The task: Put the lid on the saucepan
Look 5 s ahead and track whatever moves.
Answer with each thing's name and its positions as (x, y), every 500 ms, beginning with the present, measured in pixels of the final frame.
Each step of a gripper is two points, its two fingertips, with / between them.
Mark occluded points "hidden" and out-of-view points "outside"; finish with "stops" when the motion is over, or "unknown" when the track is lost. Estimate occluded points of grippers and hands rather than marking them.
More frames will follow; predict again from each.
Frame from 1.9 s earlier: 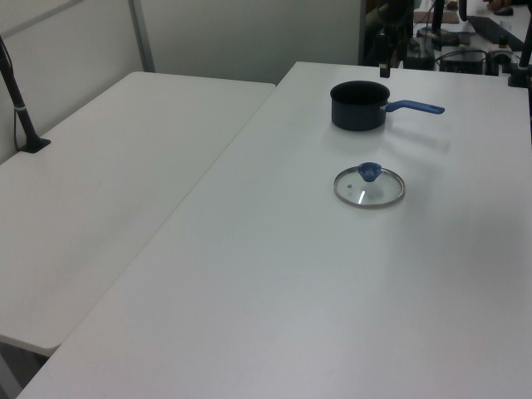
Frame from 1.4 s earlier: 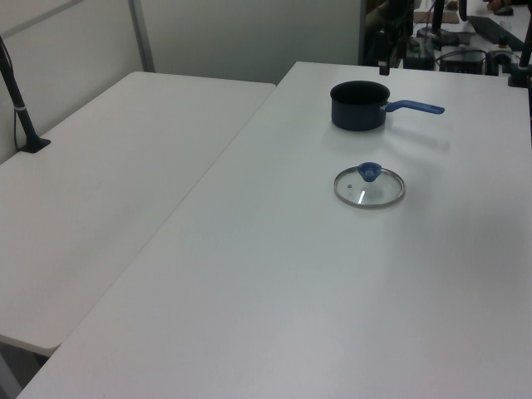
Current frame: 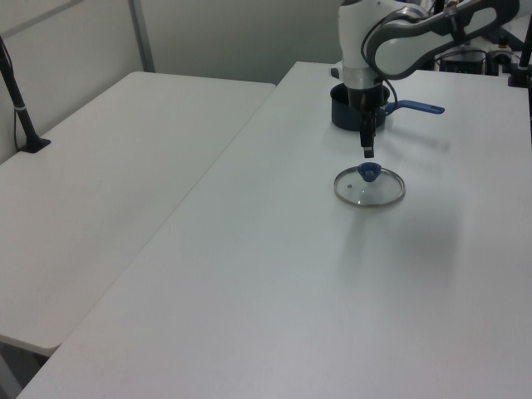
glass lid with blue knob: (369, 185) (369, 185) (369, 185) (368, 182) (363, 155) (361, 110) (363, 90) (362, 88) stops
gripper: (371, 137)/(369, 157) (375, 162)/(376, 183) (371, 164)/(372, 183) (370, 166)/(371, 181) (366, 137)/(366, 152) (366, 82)/(361, 96) (372, 74)/(365, 86) (370, 72)/(361, 83) (365, 75)/(355, 85) stops

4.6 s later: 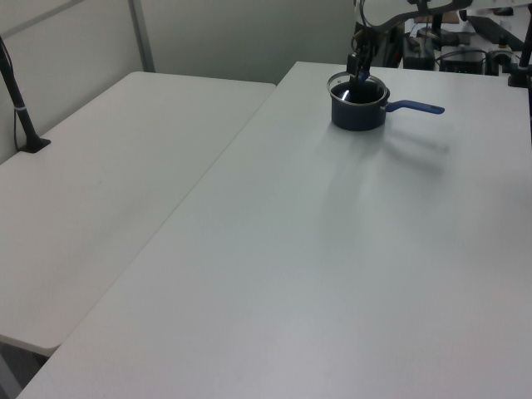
glass lid with blue knob: (357, 87) (359, 90) (356, 90) (355, 89) (357, 88) (361, 88) (364, 90) (366, 92) stops
gripper: (365, 73)/(354, 83) (365, 75)/(353, 85) (362, 75)/(350, 85) (360, 74)/(349, 84) (364, 82)/(356, 91) (364, 83)/(357, 91) (368, 87)/(361, 94) (368, 88)/(360, 94) (372, 91)/(364, 97) (373, 92)/(365, 97) (377, 87)/(361, 97)

